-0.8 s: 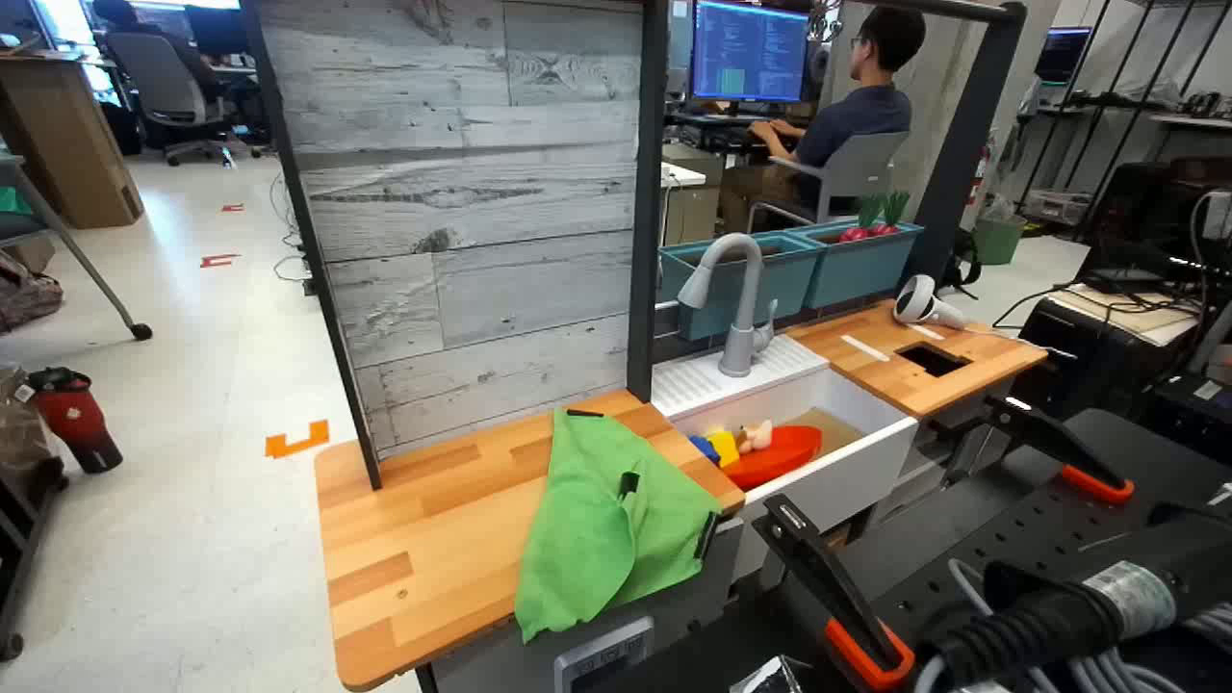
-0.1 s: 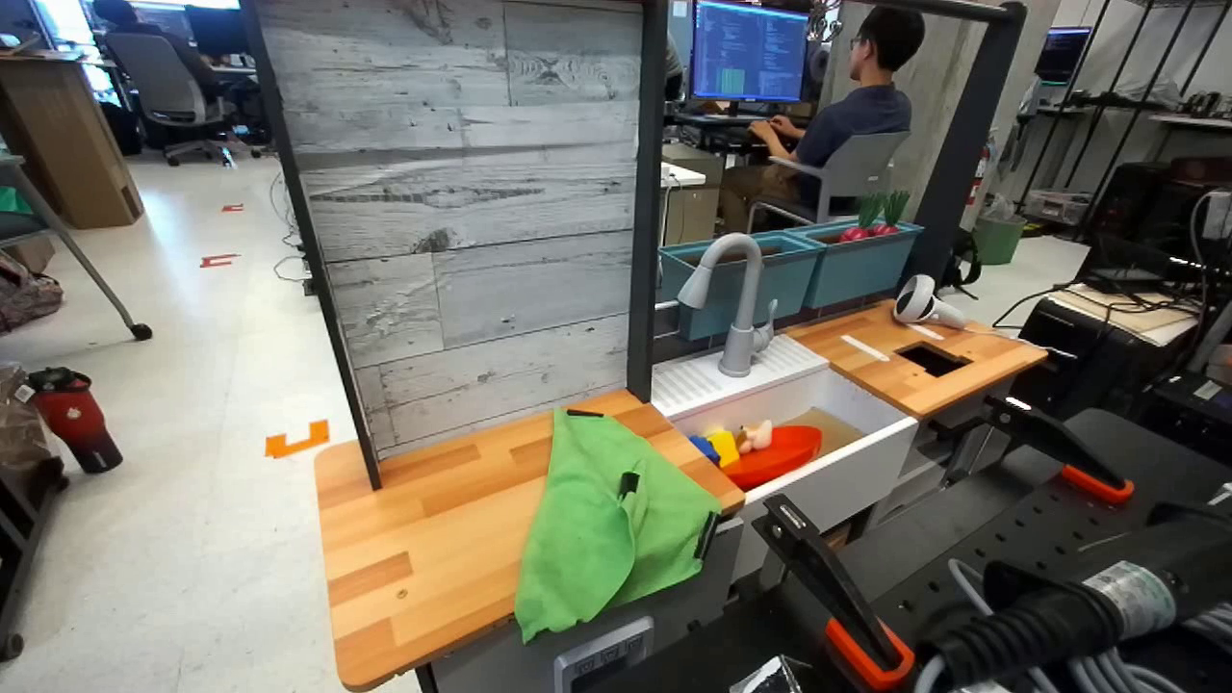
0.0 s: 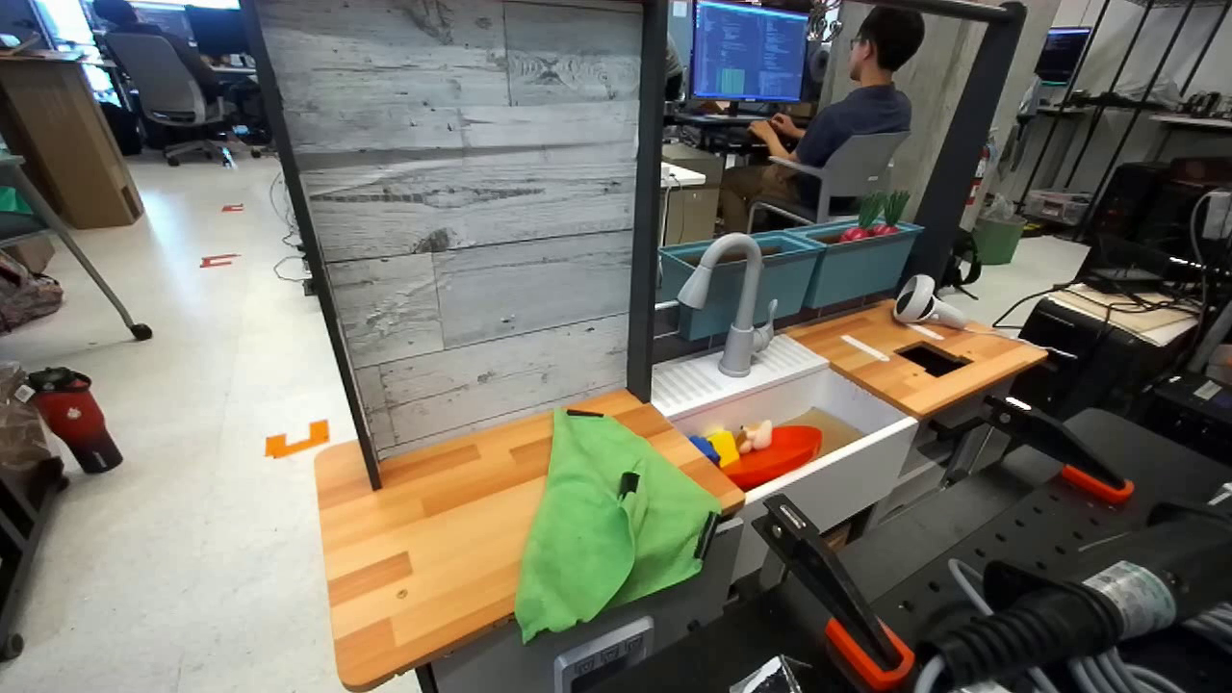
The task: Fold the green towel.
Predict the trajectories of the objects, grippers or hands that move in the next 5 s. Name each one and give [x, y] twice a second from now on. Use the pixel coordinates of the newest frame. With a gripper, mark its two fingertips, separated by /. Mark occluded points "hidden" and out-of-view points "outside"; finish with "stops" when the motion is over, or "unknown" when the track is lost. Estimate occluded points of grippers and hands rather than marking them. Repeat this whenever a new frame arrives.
gripper: outside outside [943, 68]/[825, 58] [870, 215]/[774, 211] [863, 213]/[768, 208] [832, 270]/[745, 278] [764, 338]/[692, 355] [711, 389]/[647, 410] [690, 427]/[629, 450] [653, 435]/[621, 448] [634, 439]/[629, 441]

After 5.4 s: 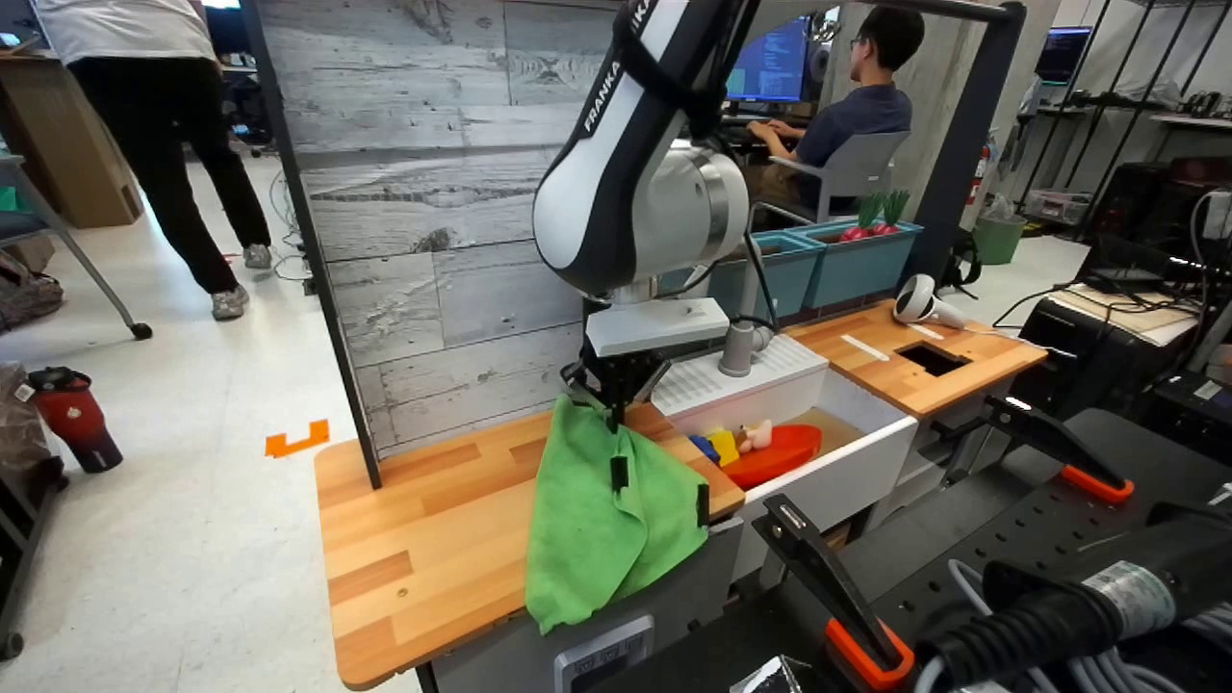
green towel: [606, 512] [608, 494] [613, 534] [616, 569] [579, 471] [543, 372] [552, 389] [596, 472] [601, 494] [590, 501] [583, 505]
gripper: [617, 428]/[616, 429] [612, 378]/[611, 378] [636, 434]/[634, 434] [635, 478]/[633, 478] [590, 361]/[588, 361] [535, 244]/[534, 245] [565, 290]/[563, 290] [644, 405]/[642, 406] [655, 454]/[653, 454] [643, 455]/[620, 468] [643, 431]/[585, 464]

